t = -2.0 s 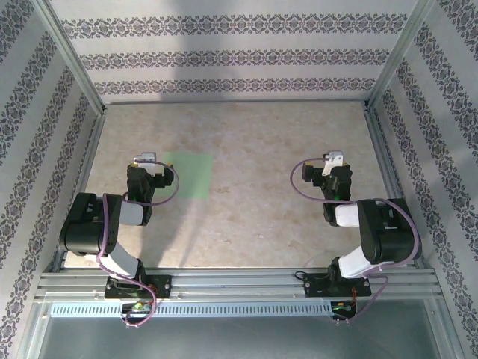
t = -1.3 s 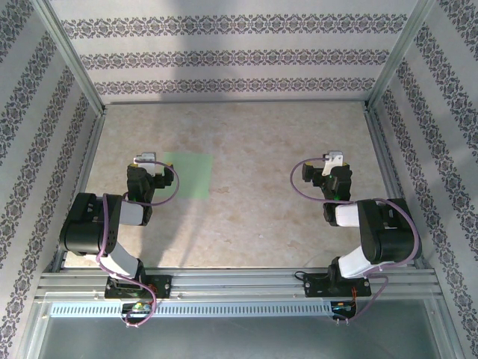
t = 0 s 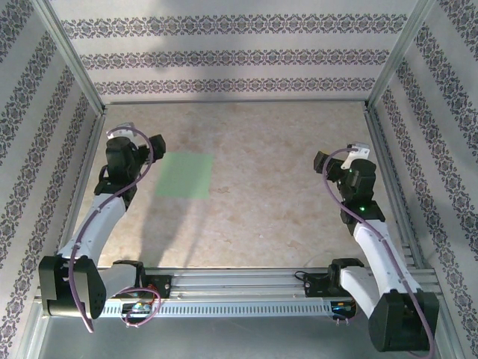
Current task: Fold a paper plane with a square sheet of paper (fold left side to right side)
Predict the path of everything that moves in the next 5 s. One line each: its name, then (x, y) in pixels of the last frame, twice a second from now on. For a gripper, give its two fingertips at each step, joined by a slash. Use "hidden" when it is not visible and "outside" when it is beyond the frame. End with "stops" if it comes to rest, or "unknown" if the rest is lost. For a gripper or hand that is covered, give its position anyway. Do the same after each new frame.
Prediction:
green square paper sheet: (185, 175) (185, 175) (185, 175) (189, 179) (204, 184) (225, 191) (238, 194) stops
robot's left gripper: (131, 145)/(157, 138) (170, 174)/(184, 168) (183, 172)/(191, 167) (188, 178)/(194, 174) (209, 190)/(214, 187) (238, 196)/(243, 193) (233, 192)/(242, 187) (216, 193)/(220, 191) (220, 199)/(221, 199) stops
robot's right gripper: (323, 152)/(349, 159) (304, 166)/(321, 175) (295, 168)/(309, 177) (296, 166)/(309, 175) (298, 169)/(311, 178) (299, 171)/(313, 180) (284, 175)/(299, 183) (247, 177)/(267, 179) (243, 177)/(265, 176) (241, 181)/(262, 178) (234, 189)/(249, 187)

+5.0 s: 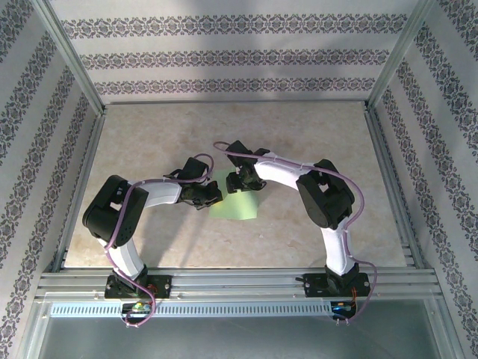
green square paper sheet: (235, 194) (235, 191) (255, 175) (248, 172) (241, 169) (239, 166) (238, 176) (234, 193) (229, 198) (230, 197) (235, 196)
robot's left gripper: (221, 201)/(222, 200) (216, 195)/(222, 193) (201, 172)/(216, 169) (213, 159)/(222, 166) (221, 149)/(222, 160) (223, 156)/(223, 156) (223, 163)/(223, 163) (212, 195)/(212, 195) (211, 193)/(211, 193) (212, 191)/(216, 190) (223, 185)/(231, 181)
robot's right gripper: (234, 189)/(249, 187) (238, 188)/(244, 187) (250, 169)/(254, 169) (248, 165)/(249, 164) (239, 167)/(239, 165) (242, 160)/(244, 158) (258, 157)/(268, 157) (261, 183)/(266, 184) (254, 200)/(254, 200) stops

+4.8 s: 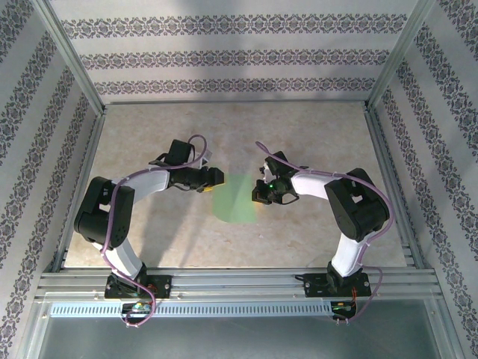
robot's left gripper: (218, 186)/(226, 182) (229, 186)/(238, 182) (234, 186)/(239, 184) (235, 187)/(236, 186) (234, 186)/(235, 186) (234, 186)/(235, 186) (232, 185)/(235, 184) (220, 187)/(228, 185) (222, 197)/(231, 195) stops
robot's right gripper: (253, 200)/(253, 201) (253, 200)/(253, 201) (251, 199)/(251, 199) (250, 199)/(250, 199) (252, 187)/(259, 191) (240, 190)/(245, 194) (243, 192)/(243, 192) (244, 193)/(244, 193) (244, 194)/(244, 194) (245, 195)/(247, 196) (257, 186)/(263, 188)

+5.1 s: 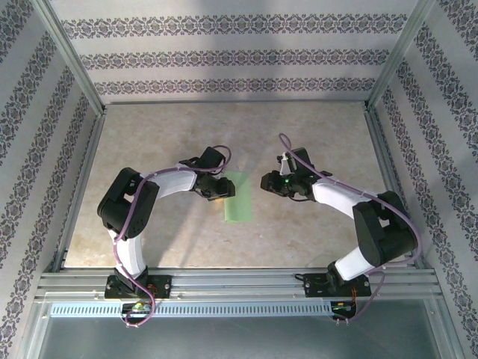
robot's left gripper: (223, 198)/(232, 196) (223, 198)/(233, 196) (223, 198)/(233, 196) (223, 198)/(233, 196) (223, 198)/(233, 196) (223, 198)/(233, 196) (223, 198)/(233, 196) (222, 197)/(235, 195) (221, 183)/(228, 182) (235, 193)/(238, 193) (232, 198)/(234, 198)
robot's right gripper: (261, 185)/(267, 187) (266, 188)/(272, 190) (266, 188)/(272, 190) (265, 188)/(271, 190) (252, 197)/(252, 198) (244, 196)/(244, 196) (243, 201)/(243, 201) stops

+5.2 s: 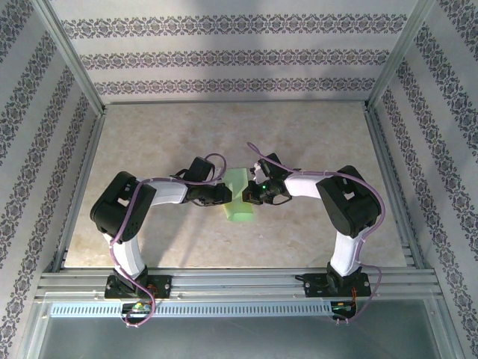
robot's left gripper: (229, 200)/(232, 199) (222, 198)/(224, 198) (220, 195)/(222, 195) (232, 200)/(233, 200) (231, 201)/(233, 201) (232, 200)/(233, 200) (232, 200)/(233, 200) (230, 203)/(231, 203) (226, 212)/(227, 212) (233, 200)/(235, 200) (234, 209)/(236, 209)
robot's right gripper: (243, 201)/(244, 201) (243, 201)/(244, 201) (243, 201)/(244, 201) (243, 201)/(244, 201) (243, 201)/(243, 201) (240, 195)/(240, 195) (234, 189)/(234, 189) stops

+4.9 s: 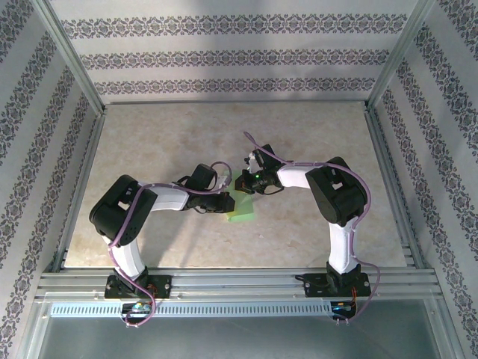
robot's left gripper: (234, 209)/(236, 209) (229, 218)/(230, 219) (226, 223)/(227, 223) (233, 199)/(234, 199) (230, 205)/(231, 205) (230, 206)/(231, 205) (230, 206)/(231, 206) (230, 206)/(231, 206) (231, 204)/(232, 204) (232, 200)/(233, 200) (231, 197)/(231, 197)
robot's right gripper: (236, 189)/(236, 189) (236, 189)/(236, 189) (236, 189)/(236, 189) (236, 189)/(236, 189) (235, 190)/(235, 190) (237, 187)/(238, 187) (238, 217)/(238, 217) stops

